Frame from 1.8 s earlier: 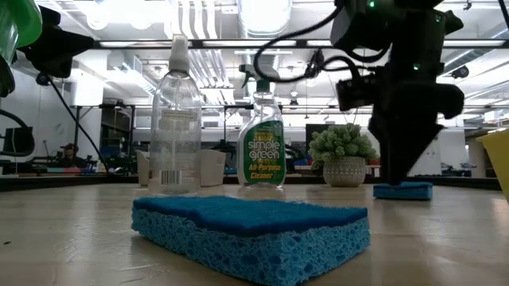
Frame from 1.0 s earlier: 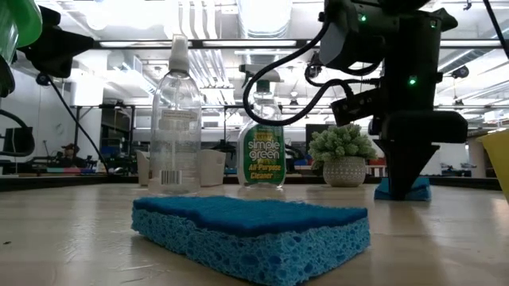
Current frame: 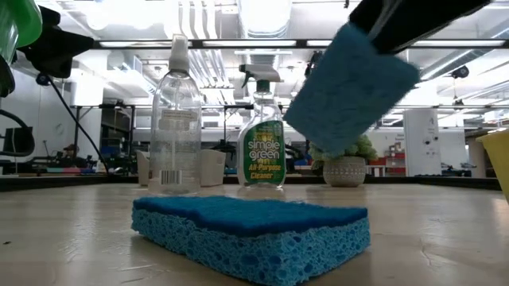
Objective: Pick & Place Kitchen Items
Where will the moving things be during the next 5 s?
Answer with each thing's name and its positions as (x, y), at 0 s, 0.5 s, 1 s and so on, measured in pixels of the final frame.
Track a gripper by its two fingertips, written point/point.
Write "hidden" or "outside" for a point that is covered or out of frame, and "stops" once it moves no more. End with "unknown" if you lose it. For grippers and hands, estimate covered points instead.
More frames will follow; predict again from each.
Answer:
blue sponge: (350, 90) (446, 38) hidden hidden hidden hidden hidden hidden hidden hidden hidden
yellow plastic basket: (506, 167) (506, 167) (506, 167) (506, 167) (505, 168) (501, 173) (501, 173) (493, 175) (485, 176) stops
robot's right gripper: (371, 53)/(371, 54) outside outside outside outside outside outside outside outside outside outside/(494, 87)

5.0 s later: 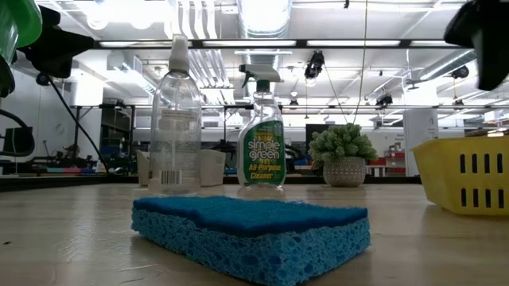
blue sponge: hidden (506, 175) (501, 175) (497, 175) (497, 175) (497, 175) (497, 175) (503, 140) (503, 128) (502, 125) (501, 123)
yellow plastic basket: (481, 176) (481, 176) (478, 176) (476, 176) (476, 176) (476, 176) (476, 176) (469, 176) (467, 176) (467, 176) (472, 176)
robot's right gripper: outside/(494, 87) outside/(495, 24) outside outside outside outside outside outside outside outside outside

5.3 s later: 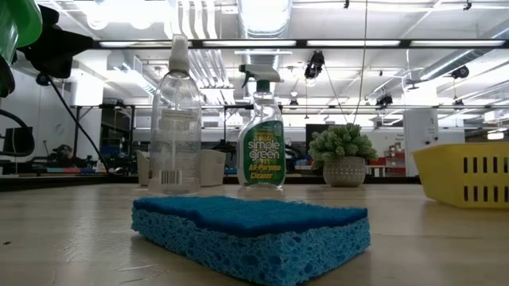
blue sponge: hidden (506, 111) (500, 107) (494, 103) (492, 101) (499, 118) (487, 140) (473, 147) (465, 149) (460, 151) (460, 151)
yellow plastic basket: (479, 176) (477, 176) (478, 175) (479, 175) (480, 175) (480, 175) (474, 174) (464, 174) stops
robot's right gripper: outside outside outside (504, 99)/(503, 99) (494, 67)/(494, 67) outside (479, 135)/(478, 135) (462, 137)/(441, 137) (433, 139)/(415, 133) (388, 115)/(379, 116) (318, 25)/(304, 67)

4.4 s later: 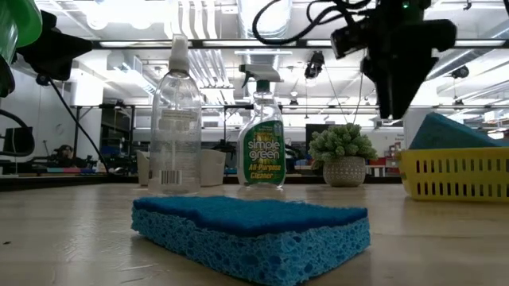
blue sponge: (251, 236) (251, 236) (251, 236) (245, 222) (237, 198) (228, 174) (203, 106) (167, 8) (315, 23) (399, 80) (449, 122)
robot's right gripper: (395, 120)/(385, 118) (327, 39)/(315, 72) (300, 127)/(287, 154) (245, 190)/(253, 204) (244, 225)/(251, 224) (253, 208)/(253, 208) (219, 45)/(219, 45) outside (325, 29)/(325, 29) (400, 71)/(400, 71) (445, 106)/(445, 106)

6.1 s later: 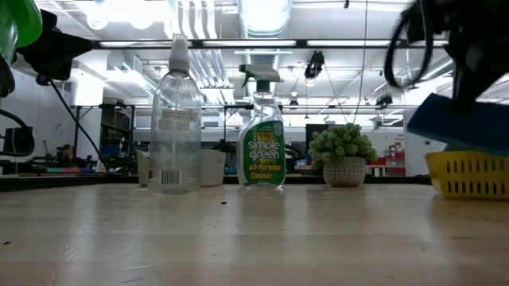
blue sponge: (466, 126) hidden hidden hidden (427, 48) (454, 76) (484, 117) (488, 133) (495, 133) (482, 129) (474, 124)
robot's right gripper: (459, 108)/(458, 108) (442, 78)/(442, 78) (394, 33)/(394, 33) outside (407, 20)/(407, 20) (446, 68)/(446, 68) (502, 113)/(501, 113) (501, 121)/(501, 121) outside/(495, 113) (476, 95)/(462, 85) (479, 120)/(462, 101)

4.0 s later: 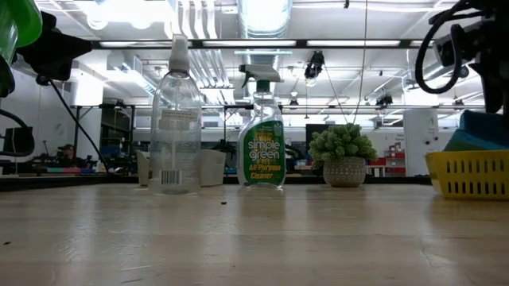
blue sponge: (495, 133) (482, 129) (474, 124) (481, 120) (477, 123) (472, 126) stops
robot's left gripper: (92, 45)/(55, 23) (92, 45)/(55, 23) (92, 45)/(55, 24) (92, 46)/(55, 25) (92, 46)/(55, 26) (92, 46)/(55, 26) (92, 47)/(55, 26) (92, 39)/(55, 17) outside outside (83, 3)/outside
robot's right gripper: outside/(495, 113) (476, 95)/(462, 85) (479, 120)/(462, 101) (506, 123)/(479, 106) (490, 93)/(478, 86) (453, 95)/(451, 84) (420, 100)/(425, 84) (359, 14)/(369, 22) outside outside outside

